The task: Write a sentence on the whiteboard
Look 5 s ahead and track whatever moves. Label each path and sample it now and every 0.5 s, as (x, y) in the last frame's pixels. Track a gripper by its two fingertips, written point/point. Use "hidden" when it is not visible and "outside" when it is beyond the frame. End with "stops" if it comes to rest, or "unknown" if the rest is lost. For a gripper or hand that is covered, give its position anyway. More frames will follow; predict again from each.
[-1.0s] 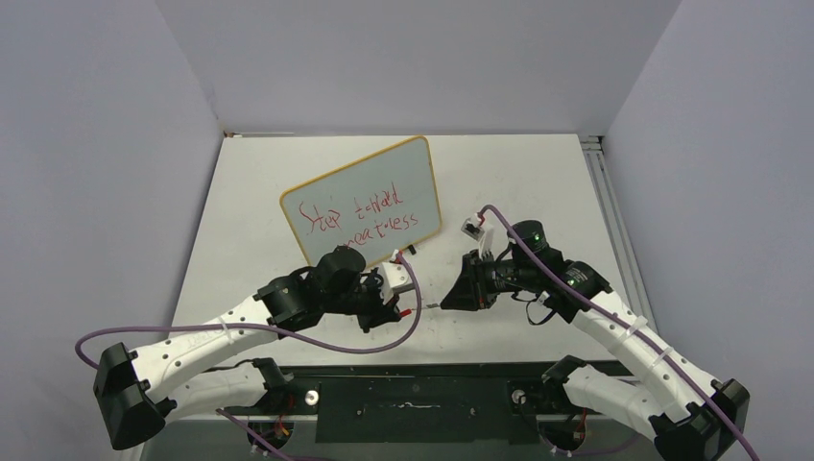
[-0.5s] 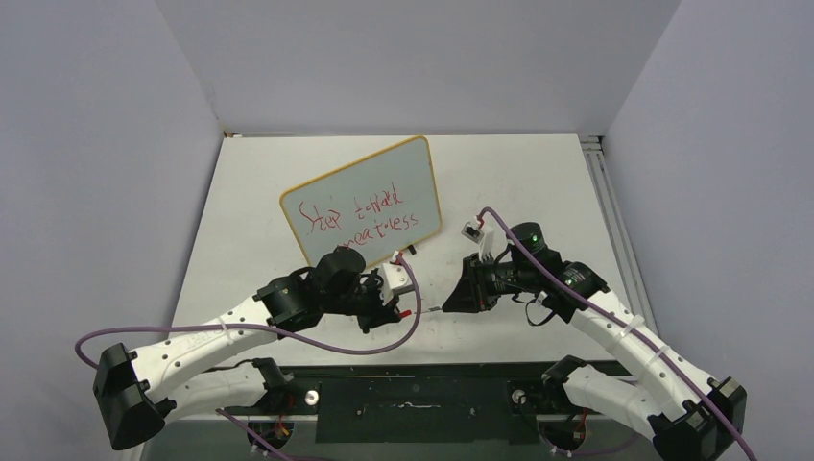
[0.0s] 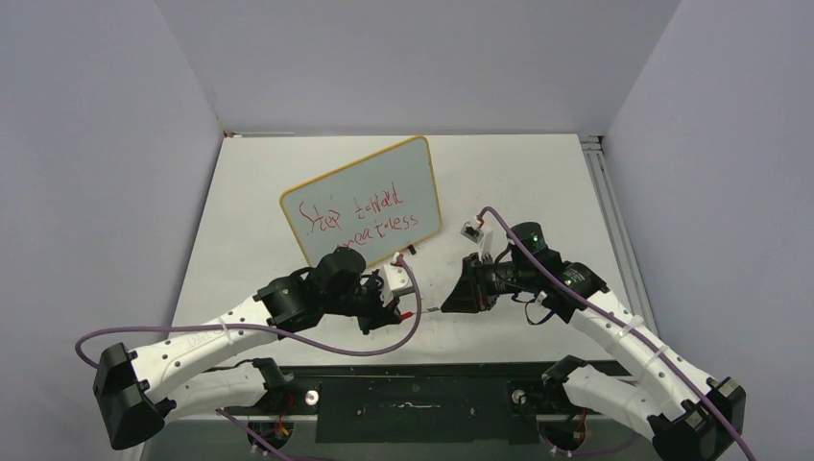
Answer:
white marker pen: (452, 307) (452, 308) (449, 311) (444, 312) (436, 317) (433, 320) (428, 304) (428, 288) (428, 284) stops
red marker cap: (404, 316) (404, 317) (403, 320) (402, 320) (406, 322) (405, 323) (400, 305) (400, 286) (400, 281) stops
robot's left gripper: (400, 316)/(401, 319) (400, 316)/(401, 319) (399, 319)/(400, 321) (398, 318)/(399, 321) (402, 319)/(402, 322) (403, 312)/(406, 324) (383, 262)/(398, 285) (387, 269)/(395, 277) (393, 275)/(397, 279) stops
robot's right gripper: (443, 308)/(445, 306) (441, 309)/(443, 307) (440, 313)/(441, 311) (438, 314)/(439, 312) (434, 318)/(435, 316) (433, 319)/(434, 318) (432, 305)/(432, 304) (431, 289)/(432, 287) (430, 285)/(430, 283) stops

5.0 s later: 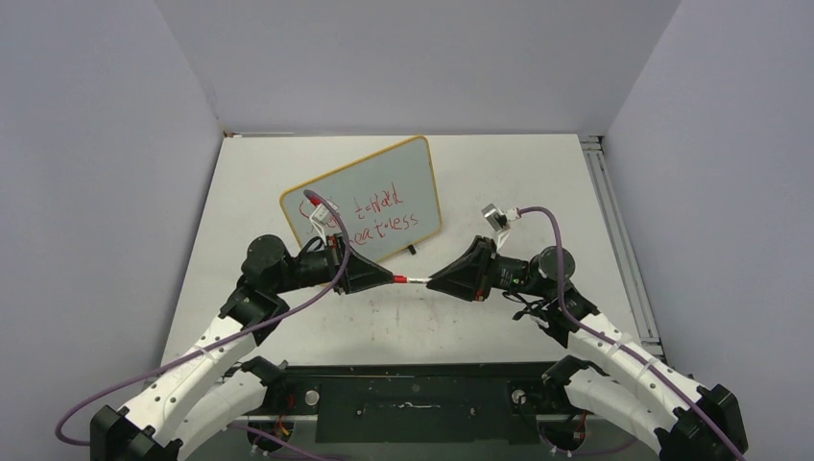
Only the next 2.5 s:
white marker pen: (426, 280) (436, 276) (446, 271) (467, 295) (476, 304) (476, 304)
red marker cap: (398, 279) (412, 269) (426, 259) (450, 283) (459, 289) (459, 289)
robot's left gripper: (394, 275)/(394, 276) (393, 272)/(393, 274) (353, 241)/(373, 253) (274, 226)/(315, 228) (240, 241)/(285, 233) (227, 243)/(272, 232)
robot's right gripper: (427, 283)/(427, 280) (421, 285)/(421, 282) (443, 271)/(446, 270) (464, 292)/(473, 292) (479, 270)/(515, 273) (522, 226)/(564, 231)

